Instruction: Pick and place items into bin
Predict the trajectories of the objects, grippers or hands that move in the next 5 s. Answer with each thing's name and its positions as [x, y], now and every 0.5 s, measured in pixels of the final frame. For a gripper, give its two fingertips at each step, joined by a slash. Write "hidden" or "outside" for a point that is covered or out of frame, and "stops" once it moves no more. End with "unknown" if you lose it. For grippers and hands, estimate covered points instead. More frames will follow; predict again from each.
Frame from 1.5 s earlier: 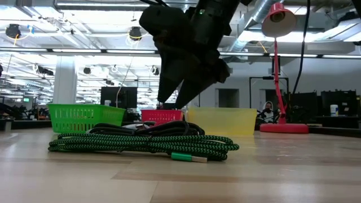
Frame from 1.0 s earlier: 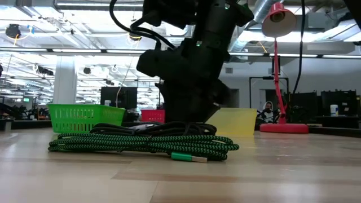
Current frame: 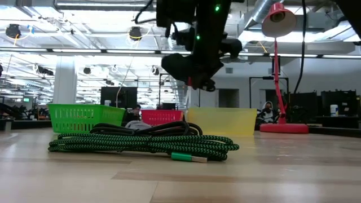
black coiled cable: [146, 131] [146, 131] [146, 131] [146, 131] [146, 131] [146, 131] [146, 131] [147, 131] [148, 130] [142, 124] [126, 110]
white coiled cable: [147, 129] [151, 131] [155, 132] [155, 132] [155, 132] [155, 132] hidden hidden hidden hidden [155, 132]
robot's right gripper: [196, 89]/[200, 87] [207, 99]/[213, 95] [189, 98]/[201, 93] [138, 70]/[155, 75] [130, 96]/[147, 100] [147, 124]/[162, 125] [147, 133]/[162, 134] [150, 136]/[165, 137] [154, 136]/[160, 136] [144, 127]/[148, 128] [125, 108]/[130, 110]

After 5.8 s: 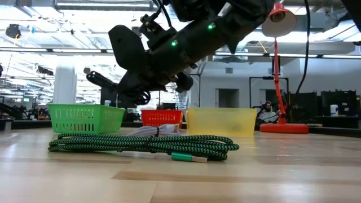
black coiled cable: [118, 89] [126, 67] [133, 46] [155, 47] [187, 66] [200, 73] hidden hidden hidden hidden hidden
robot's right gripper: [120, 88]/[123, 89] [116, 61]/[119, 62] [129, 40]/[132, 40] [155, 46]/[158, 46] [190, 68]/[192, 67] [202, 74]/[204, 74] [202, 74]/[204, 74] [202, 74]/[204, 74] [199, 75]/[207, 72] [195, 74]/[204, 72] [151, 53]/[159, 55]

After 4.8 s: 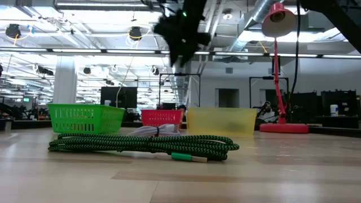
white coiled cable: [155, 132] [155, 132] [155, 132] [155, 132] [166, 132] [165, 131] [183, 130] [203, 125] [209, 107] [214, 96] [211, 99]
robot's right gripper: [172, 67]/[180, 67] [136, 35]/[143, 39] [129, 29]/[137, 35] [134, 101]/[139, 100] [153, 140]/[155, 136] [152, 139]/[153, 137] [151, 139]/[151, 138] [203, 137]/[203, 137] [208, 113]/[208, 113] [204, 97]/[205, 96] [207, 101]/[209, 99]

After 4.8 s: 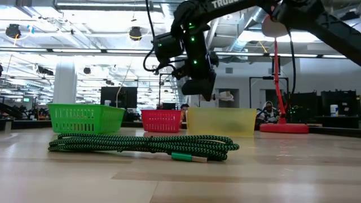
white coiled cable: [216, 97] [203, 103] [203, 104] hidden hidden hidden hidden hidden hidden hidden hidden
green braided cable: [144, 146] [144, 146] [144, 146] [144, 146] [144, 146] [144, 146] [144, 146] [144, 146] [144, 146] [159, 135] [176, 122]
robot's right gripper: [208, 100]/[208, 99] [203, 102]/[205, 100] [202, 102]/[204, 99] [201, 102]/[205, 97] [205, 101]/[212, 92] [196, 100]/[204, 90] [129, 91]/[147, 88] [88, 100]/[121, 101] [91, 106]/[129, 109] outside/[164, 184] [137, 160]/[140, 159]

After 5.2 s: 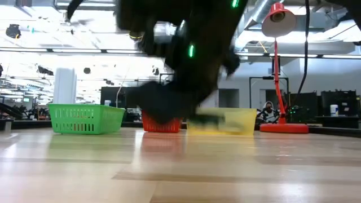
robot's right gripper: [179, 120]/[180, 120] [200, 35]/[201, 34] [208, 81]/[215, 76] [195, 58]/[207, 50] [177, 52]/[188, 45] outside outside outside outside outside outside

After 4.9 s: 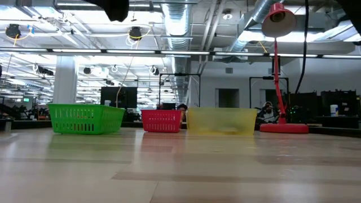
robot's left gripper: outside [1, 4]/outside [13, 68]/[10, 65] [11, 71]/[9, 68] stops
robot's right gripper: outside outside outside outside [298, 7]/[264, 30] outside outside outside outside outside outside

